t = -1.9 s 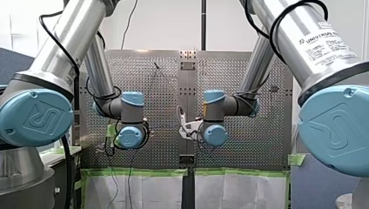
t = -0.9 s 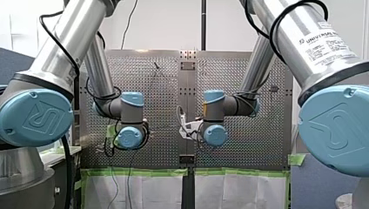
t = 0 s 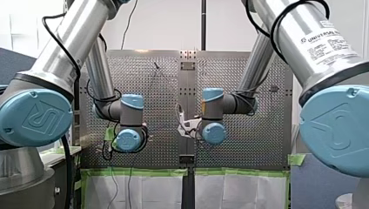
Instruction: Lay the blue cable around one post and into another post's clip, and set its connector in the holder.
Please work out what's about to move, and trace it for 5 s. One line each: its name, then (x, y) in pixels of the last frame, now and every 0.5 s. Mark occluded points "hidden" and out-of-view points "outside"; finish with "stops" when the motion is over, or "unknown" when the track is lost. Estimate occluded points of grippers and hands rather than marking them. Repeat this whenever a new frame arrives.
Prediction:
blue cable: (138, 158) (142, 157) (140, 153) (145, 140) (147, 130) (145, 124) (139, 117) (133, 115) (130, 118) (135, 123) (135, 127)
robot's left gripper: (144, 132) (144, 132) (141, 133) (146, 116) (148, 93) (143, 68) (135, 42) (128, 34) (127, 50) (133, 59) (137, 70)
robot's right gripper: (199, 122) (183, 114) (182, 109) (183, 80) (187, 56) (188, 52) (186, 39) (182, 40) (186, 38) (188, 44) (197, 51)

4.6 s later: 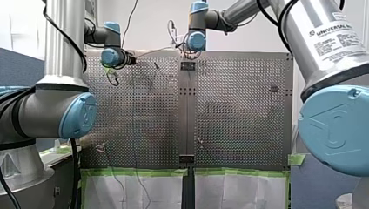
blue cable: (136, 124) (134, 127) (140, 128) (147, 127) (152, 126) (156, 125) (162, 120) (167, 119) (172, 119) (176, 118) (177, 117)
robot's left gripper: (133, 59) (137, 71) (140, 77) (143, 77) stops
robot's right gripper: (189, 45) (198, 54) (214, 68) (230, 78) (228, 87) (233, 104) (238, 131) (250, 158) (254, 172) (254, 173) (252, 158)

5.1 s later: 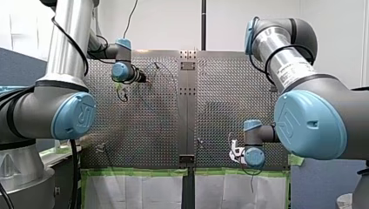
robot's left gripper: (144, 78) (144, 78) (145, 77) (145, 75) (145, 74) (142, 69) (139, 61) (143, 62) (143, 69) (145, 78) (147, 67)
robot's right gripper: (252, 155) (255, 138) (255, 131) (255, 131) (255, 132) (255, 132) stops

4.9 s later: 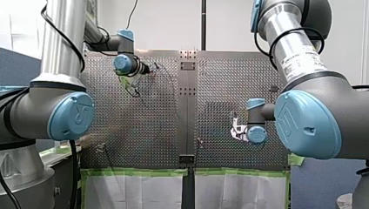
robot's left gripper: (147, 70) (148, 69) (144, 72) (141, 63) (137, 45) (140, 41) (142, 43) (142, 48) stops

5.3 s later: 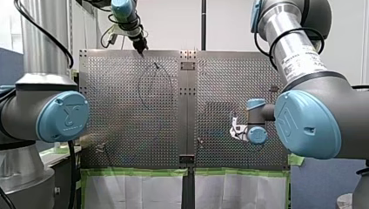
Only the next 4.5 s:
robot's left gripper: (144, 50) (151, 46) (159, 67) (162, 91) (161, 115) (158, 134) (163, 146) (170, 139) (184, 137) (187, 130)
robot's right gripper: (250, 132) (250, 132) (249, 132) (249, 132) (247, 133) (244, 137) (240, 138) (240, 140) (241, 145) (244, 147)

